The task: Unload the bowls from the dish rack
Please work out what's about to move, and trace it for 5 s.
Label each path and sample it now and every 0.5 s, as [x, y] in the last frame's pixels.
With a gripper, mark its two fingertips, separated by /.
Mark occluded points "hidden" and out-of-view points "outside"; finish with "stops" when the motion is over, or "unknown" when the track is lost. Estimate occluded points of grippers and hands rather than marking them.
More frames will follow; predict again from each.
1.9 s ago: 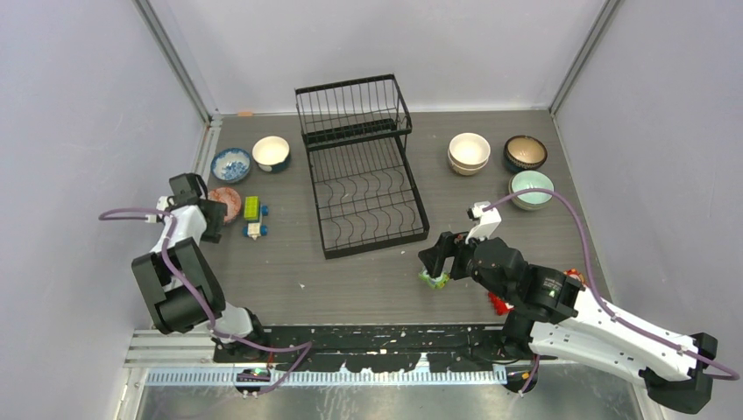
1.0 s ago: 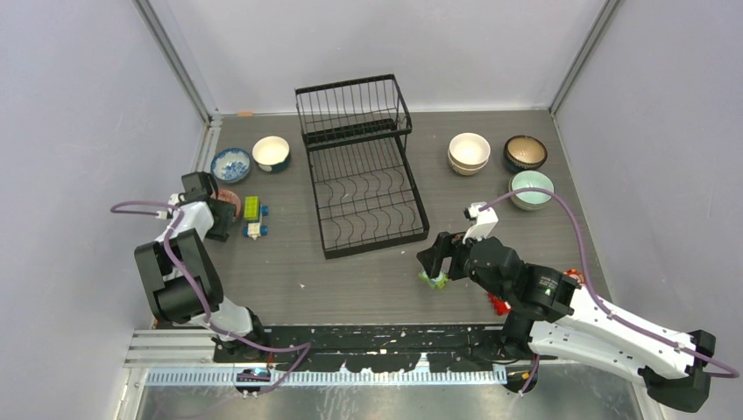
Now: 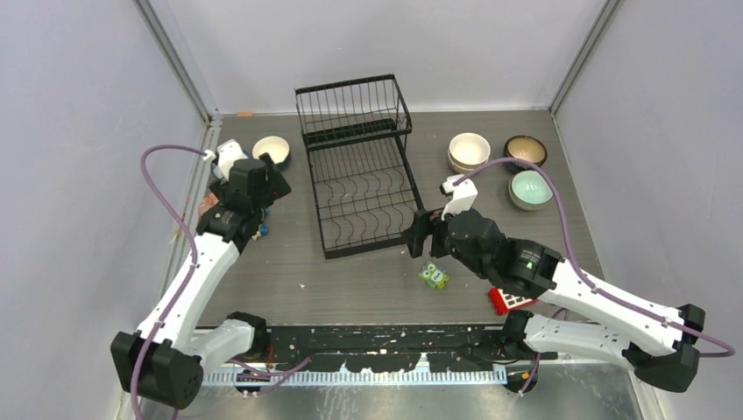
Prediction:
robot's left gripper: [245, 199]/[278, 180] [274, 208]/[312, 203] [268, 216]/[306, 215] [276, 221]/[313, 219] [221, 236]/[244, 207] [215, 251]/[224, 217] [213, 241]/[216, 210] [213, 236]/[216, 212] [219, 238]/[221, 224] [225, 234]/[226, 223] [231, 227]/[232, 220]
robot's right gripper: [404, 233]/[435, 224] [391, 220]/[423, 213] [394, 212]/[426, 206] [396, 212]/[428, 206] [396, 227]/[427, 219] [408, 231]/[438, 222] [409, 239]/[439, 230] stops

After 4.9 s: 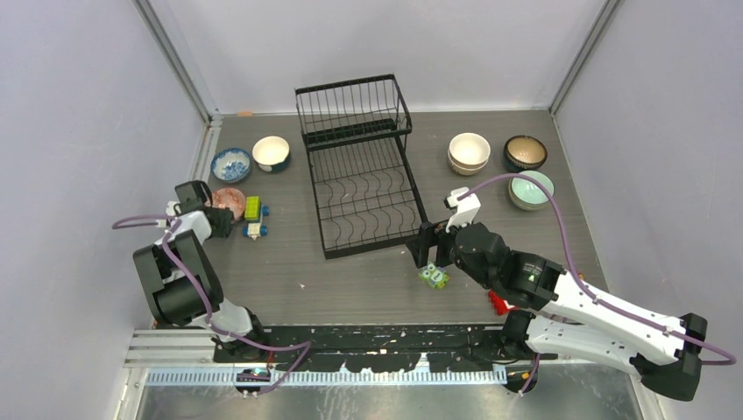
robot's left gripper: [231, 227]/[232, 220] [230, 229]/[232, 215] [214, 228]/[223, 195] [246, 197]/[274, 174] [288, 200]/[327, 201] [279, 212]/[318, 217] [277, 213]/[316, 214] [289, 236]/[326, 237] [293, 251]/[327, 249] stops
robot's right gripper: [408, 242]/[437, 232] [409, 241]/[438, 232] [415, 239]/[444, 229] [425, 221]/[457, 211] [424, 207]/[458, 199] [410, 202]/[443, 200] [434, 155]/[467, 160] [428, 196]/[457, 199] [417, 211]/[440, 213] [427, 216]/[434, 216] [440, 213]/[447, 214]

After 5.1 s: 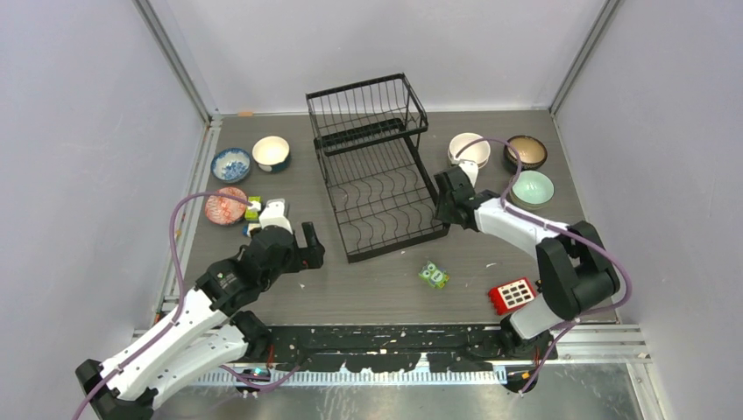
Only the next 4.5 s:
robot's left gripper: [288, 251]/[323, 248] [276, 231]/[314, 229] [255, 189]/[298, 191] [278, 224]/[316, 212] [280, 230]/[319, 222] [286, 216]/[325, 217] [261, 182]/[304, 184] [253, 189]/[297, 190] [250, 186]/[294, 187] [255, 162]/[301, 165]
robot's right gripper: [443, 213]/[456, 215] [452, 190]/[481, 198] [471, 166]/[505, 175] [441, 136]/[471, 151] [430, 133]/[464, 148] [416, 136]/[459, 141] [428, 144]/[469, 148] [458, 143]/[500, 148] [465, 151]/[508, 159] [464, 148]/[506, 155]

